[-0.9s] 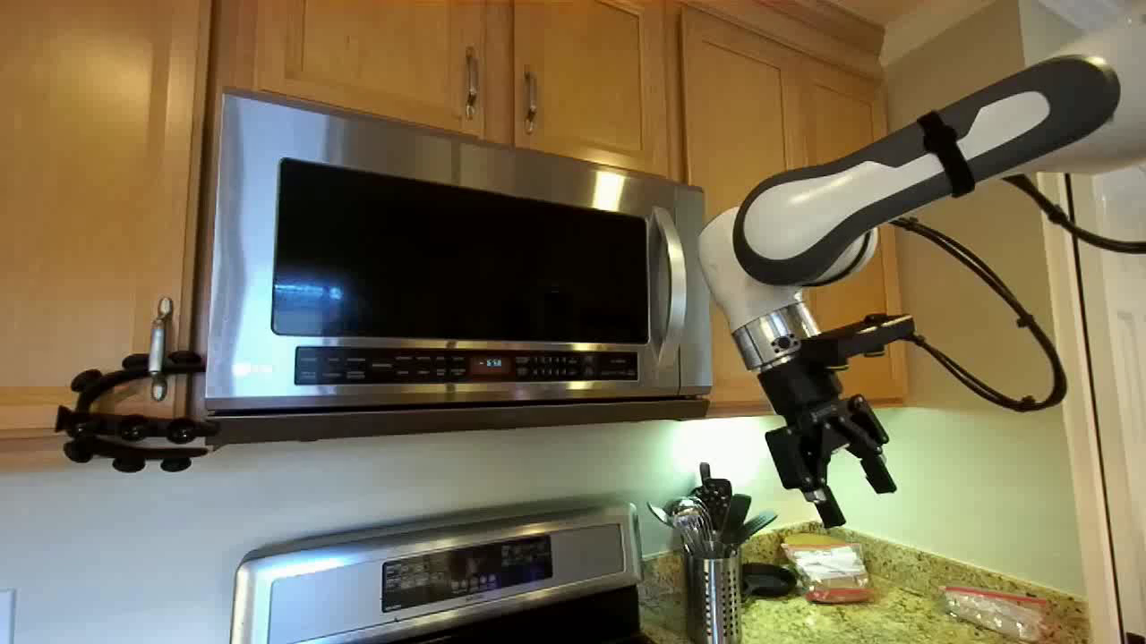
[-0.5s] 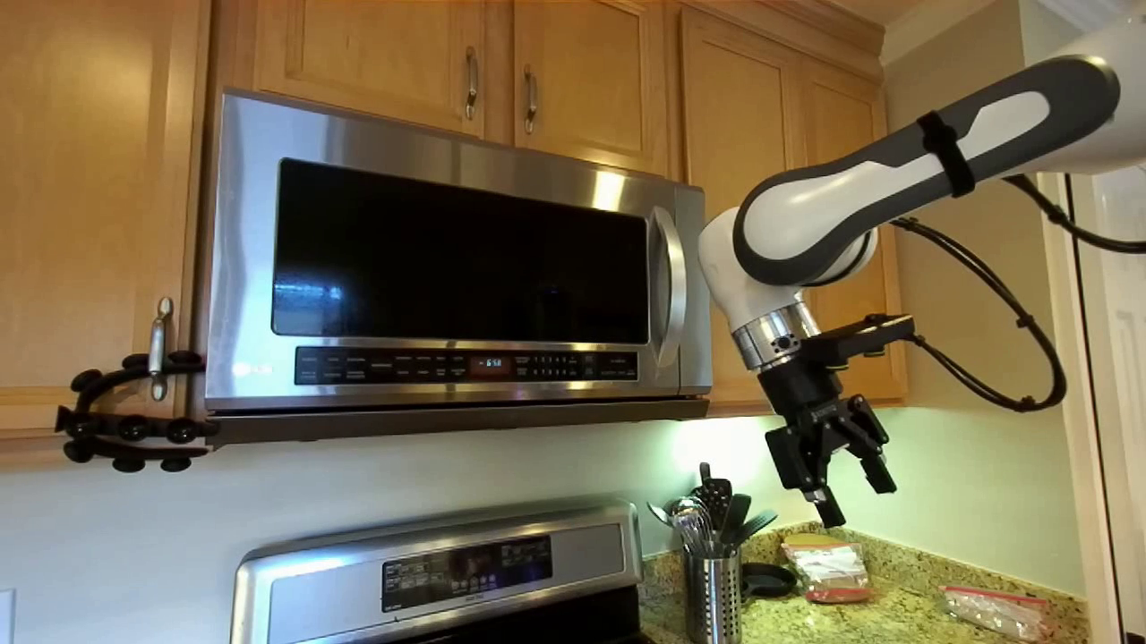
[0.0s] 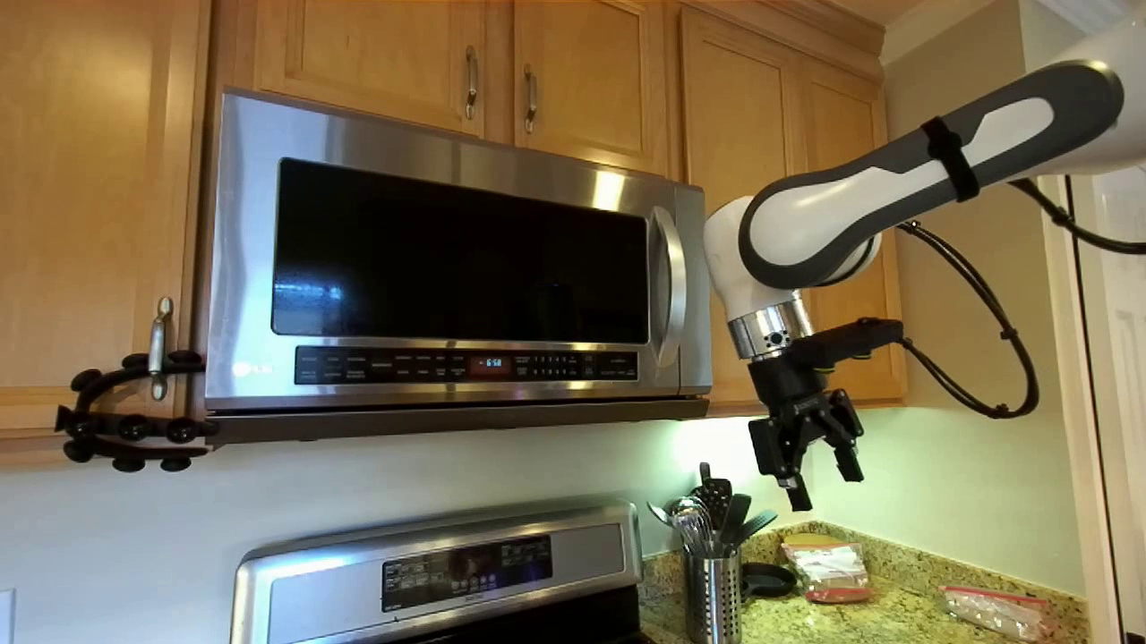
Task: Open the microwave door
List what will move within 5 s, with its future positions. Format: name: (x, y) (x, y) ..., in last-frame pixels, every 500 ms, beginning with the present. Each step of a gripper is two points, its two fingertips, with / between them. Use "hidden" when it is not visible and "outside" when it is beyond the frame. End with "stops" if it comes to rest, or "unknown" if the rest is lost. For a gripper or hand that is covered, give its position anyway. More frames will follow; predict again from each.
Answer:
gripper: (852, 482)/(806, 509) (810, 426)/(765, 446) (785, 390)/(737, 401) (759, 379)/(711, 385) (730, 339)/(683, 342) (715, 295)/(671, 295) (705, 292)/(663, 289) (684, 302)/(662, 301) (680, 303)/(663, 302) (680, 303)/(663, 302) (698, 299)/(679, 299)

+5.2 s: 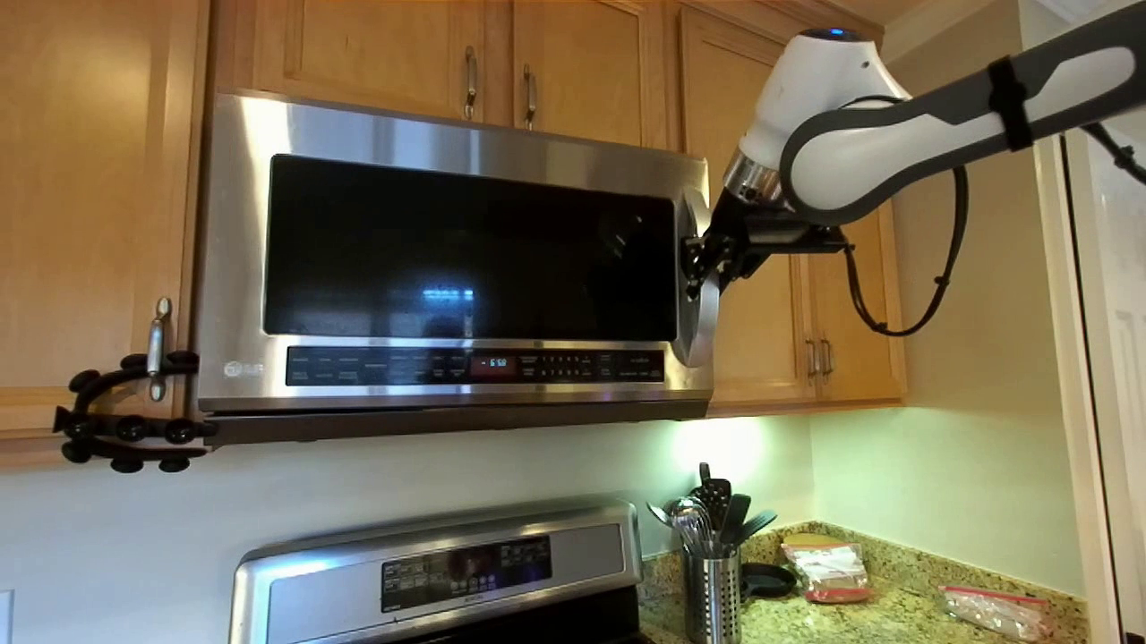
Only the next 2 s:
gripper: (712, 295)/(692, 295) (741, 311)/(699, 317) (795, 342)/(737, 352) (829, 409)/(768, 410) (852, 462)/(790, 460)

